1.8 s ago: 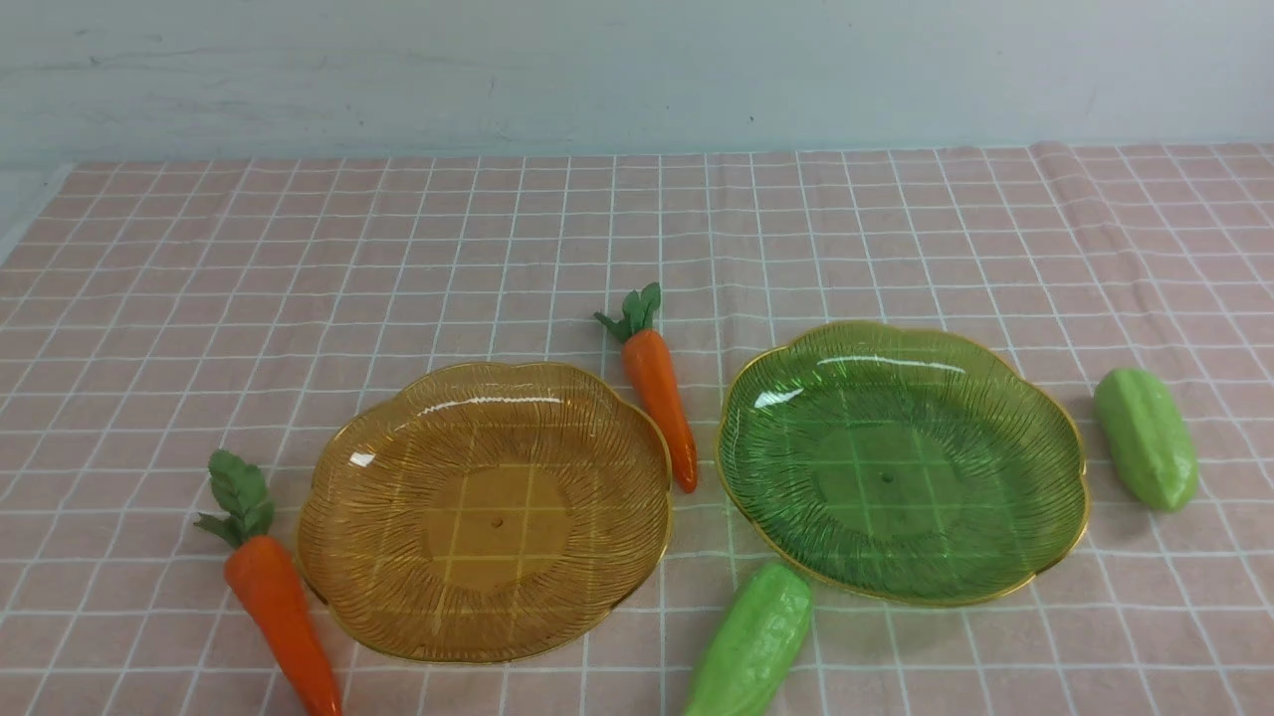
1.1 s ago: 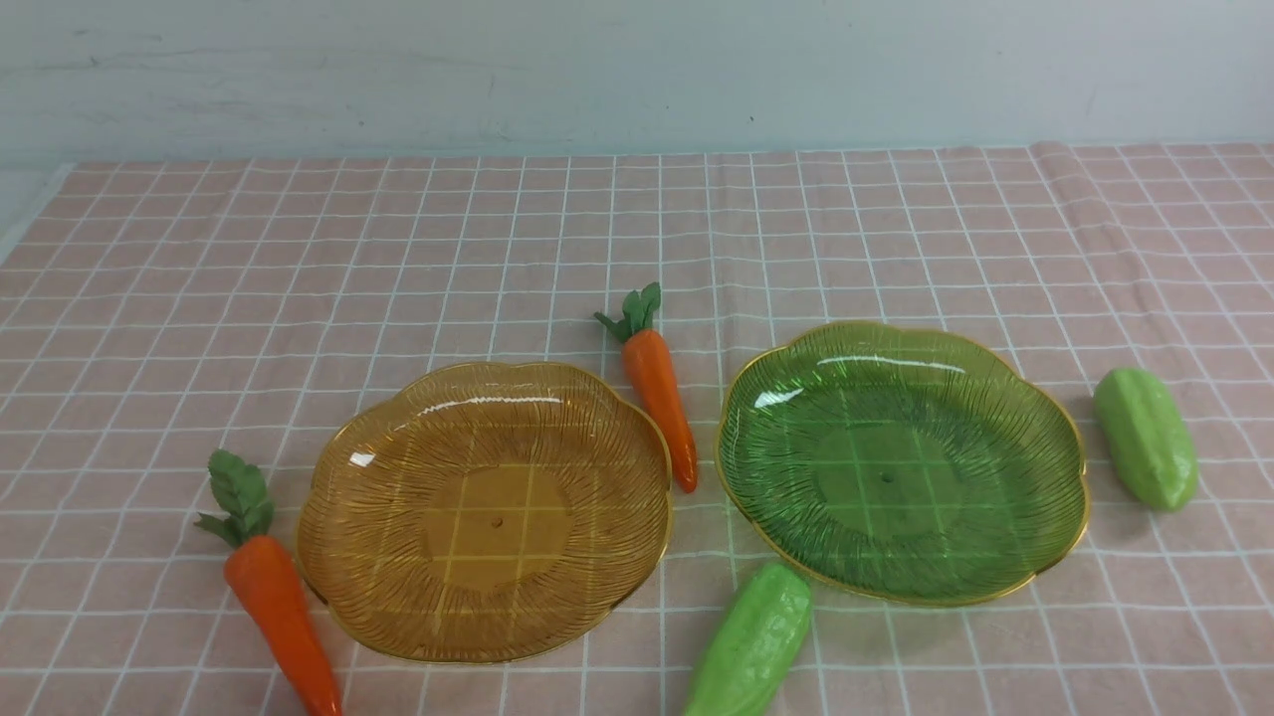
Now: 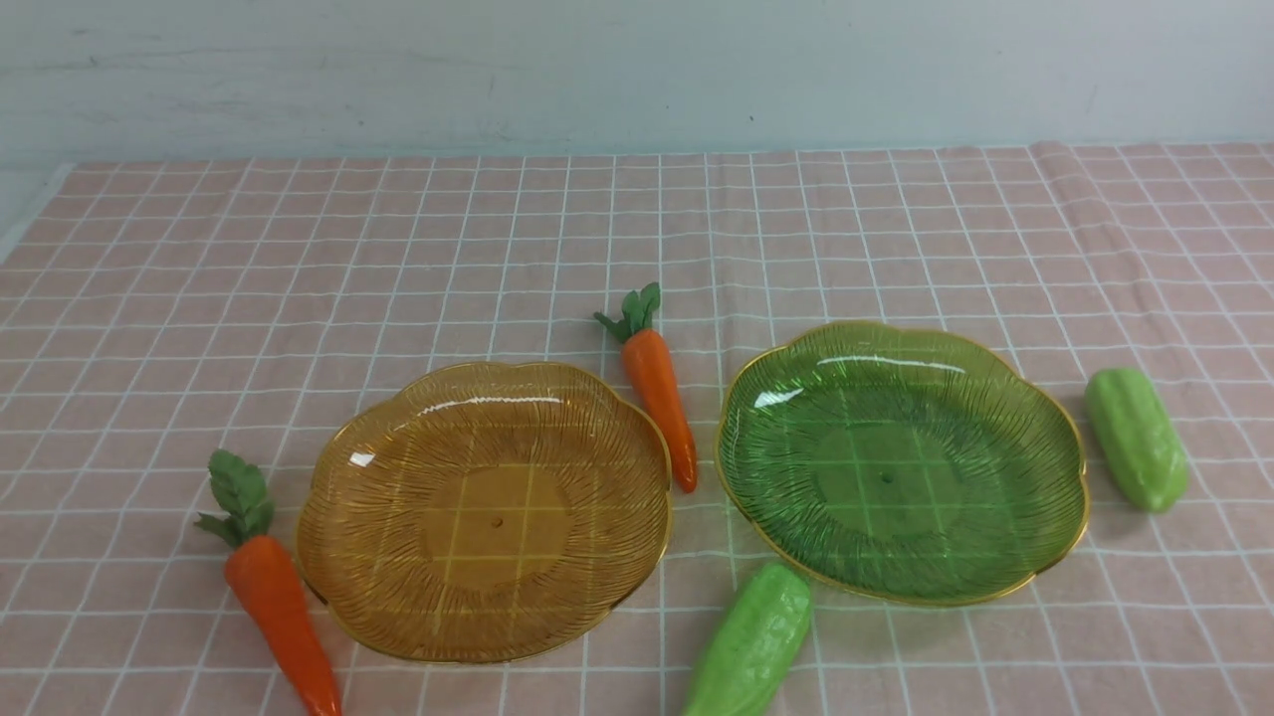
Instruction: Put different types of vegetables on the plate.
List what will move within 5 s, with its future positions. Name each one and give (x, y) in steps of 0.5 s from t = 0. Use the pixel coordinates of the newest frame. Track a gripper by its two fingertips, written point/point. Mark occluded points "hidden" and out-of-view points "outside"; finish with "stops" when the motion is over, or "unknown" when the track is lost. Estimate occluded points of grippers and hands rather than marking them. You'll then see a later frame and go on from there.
orange carrot with leaves: (271, 585) (271, 585) (271, 585) (271, 585) (269, 505) (326, 429) (440, 471) (449, 485) (444, 487) stops
orange carrot with leaves: (653, 382) (653, 382) (653, 382) (653, 382) (653, 382) (653, 382) (653, 382) (653, 382) (656, 332) (631, 269) (516, 243)
robot's left gripper: outside (202, 598)/(202, 598) (215, 536)/(226, 534) (213, 593)/(302, 565) (229, 607)/(278, 593) (384, 417)/(428, 416) (465, 293)/(550, 282) (623, 342)/(695, 338) (673, 298)/(704, 295) (573, 153)/(607, 151) (500, 302)/(535, 304)

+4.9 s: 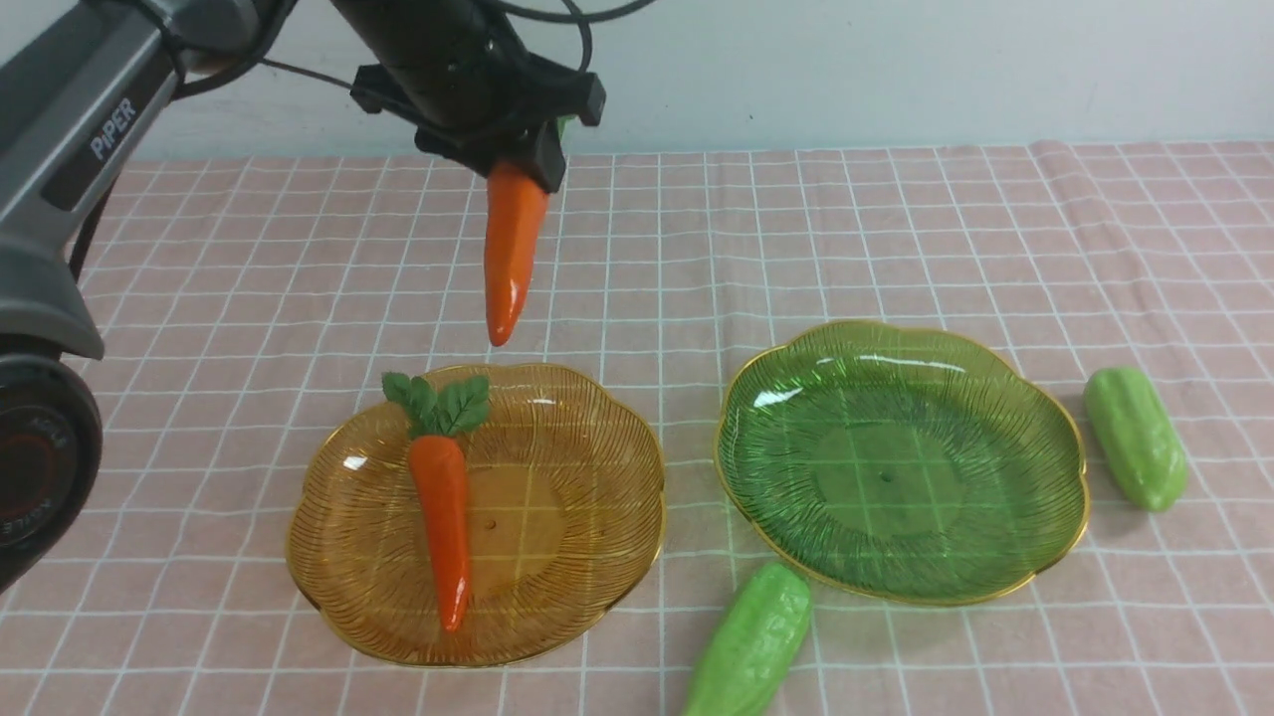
orange carrot with leaves: (517, 215) (508, 358) (508, 489) (510, 511) stops
green gourd: (1137, 438) (1137, 438) (1137, 438) (1108, 306) (1024, 318) (927, 374) (850, 420) stops
green gourd: (751, 646) (751, 646) (751, 646) (751, 646) (751, 646) (751, 646) (751, 646) (753, 646) (752, 640) (878, 525) (957, 445)
robot's left gripper: (514, 258)/(549, 260) (504, 393)/(540, 394) (492, 426)/(568, 434) (497, 327)/(501, 327) (279, 504)/(279, 504) (109, 605)/(109, 605) (44, 683)/(44, 683) (40, 684)/(40, 684) (41, 684)/(41, 684) (25, 687)/(25, 687) (25, 687)/(25, 687)
robot's right gripper: outside (1144, 377)/(1216, 386) (1092, 435)/(1170, 444) (1133, 319)/(1198, 329) (844, 407)/(909, 414) (776, 423)/(867, 423) (710, 610)/(815, 600) (712, 633)/(816, 634) (725, 662)/(795, 658) (776, 516)/(849, 503) (952, 406)/(1032, 411)

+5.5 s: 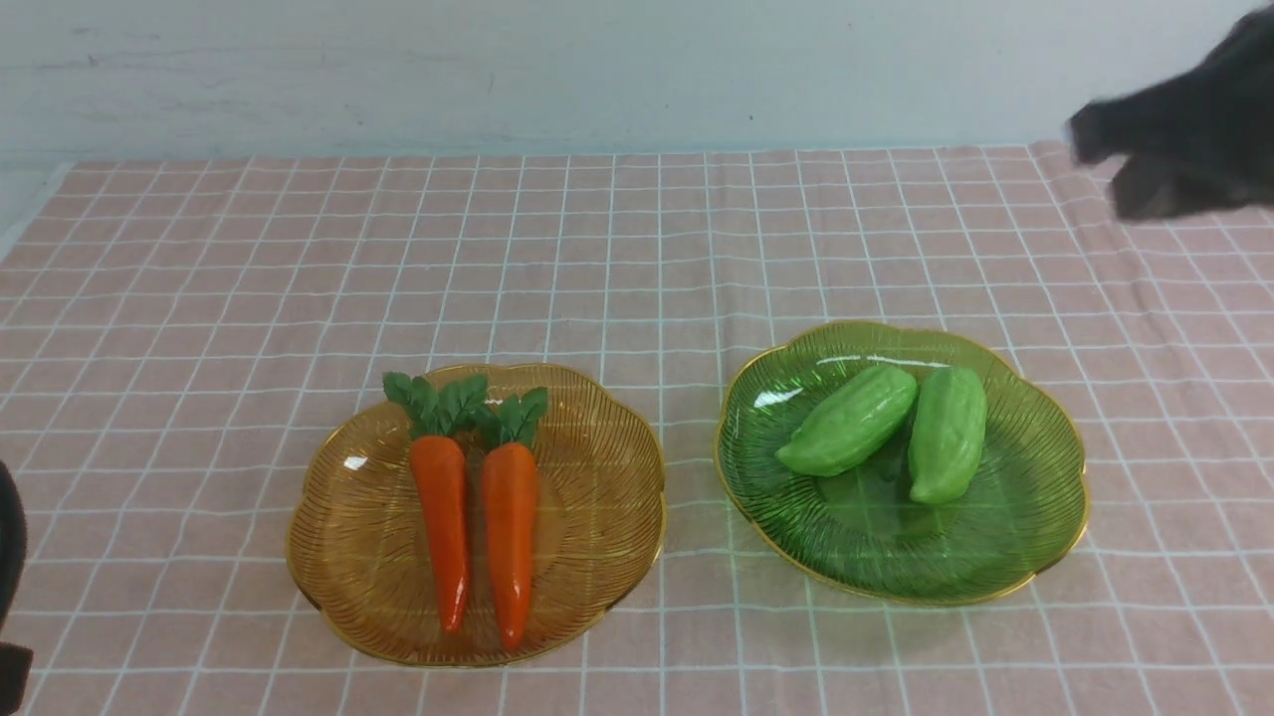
robot's left gripper: (25, 687)/(25, 687) (74, 516)/(74, 516) outside outside outside outside stops
robot's right gripper: (1083, 243)/(1122, 241) outside outside outside outside outside outside outside outside outside outside

